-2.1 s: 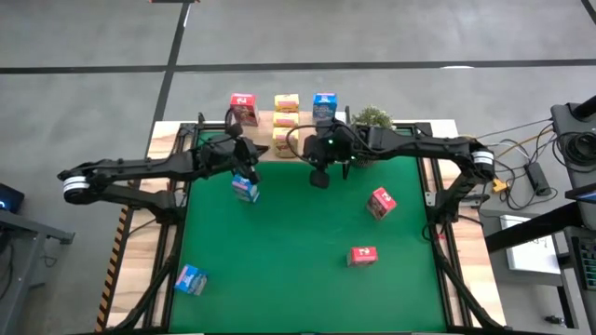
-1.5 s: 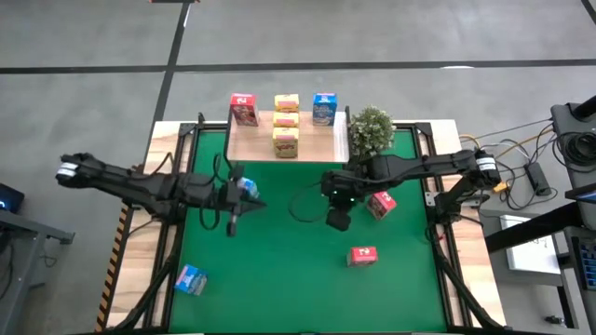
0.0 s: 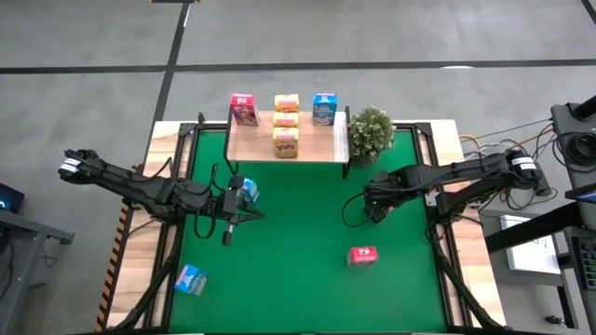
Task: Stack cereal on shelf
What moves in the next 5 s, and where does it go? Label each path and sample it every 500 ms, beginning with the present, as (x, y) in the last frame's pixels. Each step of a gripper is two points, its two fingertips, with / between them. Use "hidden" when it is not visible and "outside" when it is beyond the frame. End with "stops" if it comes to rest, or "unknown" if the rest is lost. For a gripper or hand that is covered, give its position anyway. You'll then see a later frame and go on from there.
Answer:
red cereal box: (381, 203) (346, 195) (321, 195) (304, 201) (294, 205) (293, 205) (291, 202) (279, 188) (255, 161) (240, 136) (243, 133)
robot's left gripper: (264, 216)/(264, 216) (265, 215)/(265, 215) (271, 217)/(271, 219) (276, 195)/(280, 214) (286, 193)/(293, 213) (290, 195)/(296, 213) (291, 198)/(294, 209) (269, 182)/(273, 194) (245, 159)/(249, 171) (230, 135)/(238, 143) (235, 133)/(243, 140)
robot's right gripper: (378, 207)/(390, 197) (364, 201)/(369, 196) (318, 197)/(319, 189) (303, 207)/(301, 199) (303, 208)/(301, 199) (303, 208)/(301, 199) (302, 208)/(300, 197) (307, 200)/(304, 182) (321, 195)/(319, 176) (324, 205)/(322, 188) (321, 206)/(319, 189)

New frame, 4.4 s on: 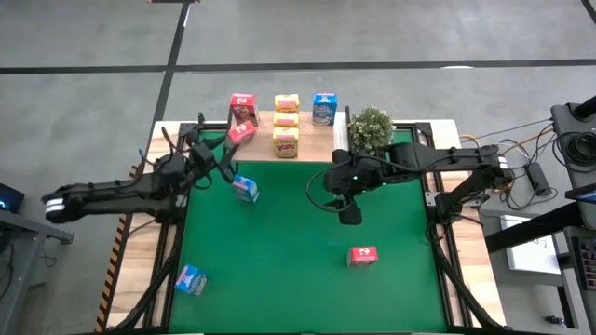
robot's left gripper: (230, 136)/(238, 144) (235, 134)/(243, 141) (237, 133)/(247, 141) (232, 131)/(244, 139) (230, 131)/(241, 141) (228, 124)/(239, 135) (229, 119)/(242, 129) (234, 119)/(248, 129) stops
robot's right gripper: (324, 204)/(322, 187) (321, 206)/(319, 189) (321, 206)/(320, 189) (321, 206)/(320, 189) (324, 209)/(323, 193) (318, 214)/(316, 198) (317, 217)/(314, 202) stops

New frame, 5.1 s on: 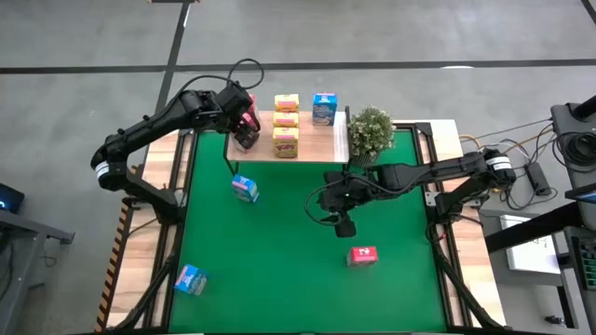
robot's left gripper: (236, 119)/(246, 128) (242, 123)/(247, 133) (249, 121)/(249, 132) (244, 117)/(244, 128) (243, 116)/(242, 127) (241, 117)/(241, 129) (241, 115)/(240, 129) (237, 110)/(237, 125) (240, 111)/(245, 125) (265, 182)/(263, 199) (266, 221)/(262, 238)
robot's right gripper: (320, 221)/(316, 205) (319, 220)/(316, 205) (319, 220)/(316, 205) (319, 220)/(316, 204) (317, 220)/(314, 204) (316, 220)/(313, 204) (316, 220)/(313, 204) (316, 219)/(313, 204) (314, 217)/(313, 201) (332, 240)/(331, 225) (362, 266)/(362, 250)

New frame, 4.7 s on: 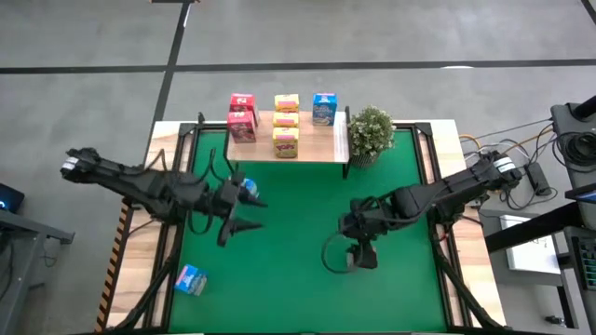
red cereal box: (362, 256) (362, 256) (362, 256) (362, 256) (350, 254) (322, 228) (281, 181) (265, 161) (251, 149) (247, 144) (247, 142)
robot's left gripper: (267, 206)/(264, 223) (266, 221)/(262, 239) (266, 221)/(262, 239) (263, 217)/(259, 235) (252, 204)/(249, 223) (236, 178)/(237, 196) (226, 168)/(229, 186) stops
robot's right gripper: (345, 251)/(344, 235) (365, 270)/(365, 254) (362, 267)/(363, 249) (361, 266)/(361, 251) (356, 264)/(356, 251) (322, 235)/(322, 222) (278, 187)/(279, 173) (262, 163)/(263, 150) (244, 157)/(245, 145) (243, 147)/(244, 135) (243, 149)/(244, 137)

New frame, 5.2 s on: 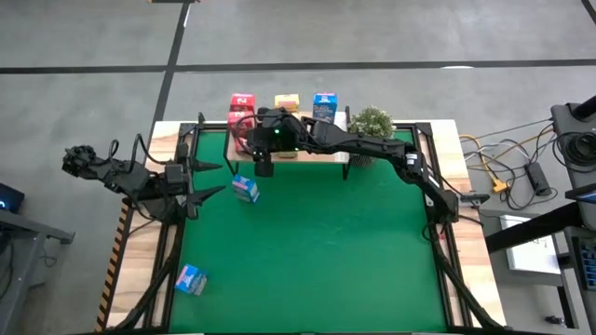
robot's left gripper: (223, 167)/(226, 185) (224, 167)/(227, 185) (230, 165)/(236, 181) (246, 168)/(252, 183) (248, 141)/(248, 142) (250, 131)/(250, 131) (247, 132)/(247, 132) (245, 127)/(245, 127) (248, 130)/(248, 130) (247, 130)/(247, 130) (258, 128)/(258, 128)
robot's right gripper: (243, 149)/(244, 137) (245, 148)/(246, 133) (245, 138)/(247, 122) (271, 148)/(271, 145) (292, 181)/(292, 180) (306, 185)/(306, 185) (312, 186)/(312, 186) stops

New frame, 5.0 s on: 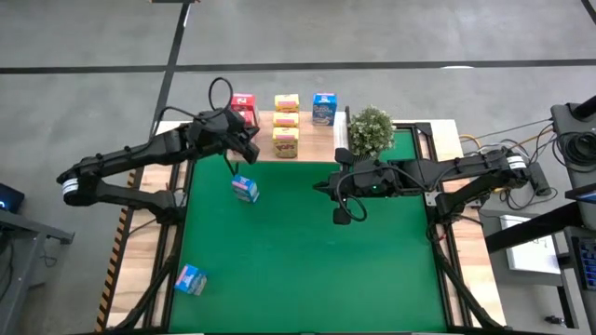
robot's left gripper: (258, 128)/(258, 128) (254, 125)/(254, 125) (253, 127)/(253, 127) (253, 126)/(253, 126) (248, 120)/(248, 120) (249, 184)/(249, 184) (239, 209)/(239, 209) (233, 190)/(233, 190) (231, 188)/(231, 188) stops
robot's right gripper: (312, 187)/(312, 187) (313, 189)/(313, 189) (313, 189)/(313, 189) (313, 190)/(313, 190) (312, 194)/(312, 194) (311, 201)/(311, 201) (284, 210)/(284, 210) (253, 204)/(253, 204) (247, 191)/(247, 191) (244, 192)/(248, 180) (246, 192)/(252, 178)

